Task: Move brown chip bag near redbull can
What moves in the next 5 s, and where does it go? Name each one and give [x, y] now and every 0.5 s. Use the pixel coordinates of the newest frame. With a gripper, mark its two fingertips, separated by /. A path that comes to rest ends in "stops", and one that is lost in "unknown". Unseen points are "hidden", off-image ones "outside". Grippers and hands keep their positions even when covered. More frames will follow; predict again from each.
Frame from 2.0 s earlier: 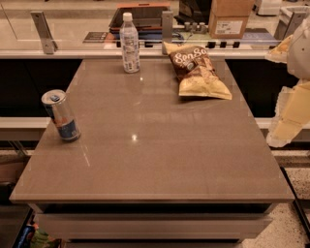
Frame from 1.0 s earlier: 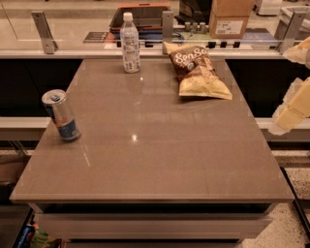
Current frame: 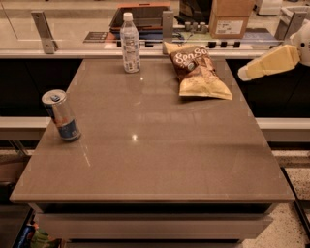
robot gripper with yellow fingers: [242, 74]/[304, 32] [223, 63]/[281, 47] [201, 62]/[255, 59] [191, 66]/[243, 66] [190, 67]/[239, 69] [178, 73]/[228, 71] [165, 79]/[215, 75] [164, 80]/[212, 75] [167, 80]/[210, 75] [177, 81]/[202, 76] [182, 80]/[196, 77]

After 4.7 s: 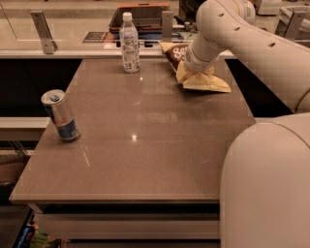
brown chip bag: [195, 68] [195, 68] [195, 68] [193, 67] [190, 63] [191, 63] [184, 69] [169, 83] [157, 99] [149, 109] [148, 110]
robot gripper with yellow fingers: [180, 81]/[199, 77] [183, 80]/[195, 77] [185, 79]/[194, 77] [186, 78]/[195, 76] [190, 74]/[200, 72] [194, 77]/[203, 75] [189, 85]/[199, 82] [178, 96]/[188, 93] [167, 111]/[178, 109] [160, 122]/[170, 119] [159, 123]/[170, 120]

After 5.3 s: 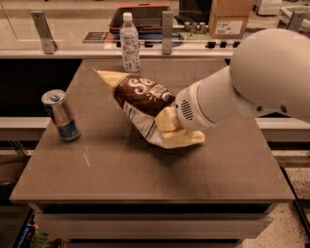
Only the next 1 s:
brown chip bag: [148, 111] [141, 118] [137, 134]
robot gripper with yellow fingers: [158, 124]/[169, 121] [149, 127]/[178, 120] [134, 131]/[190, 118]

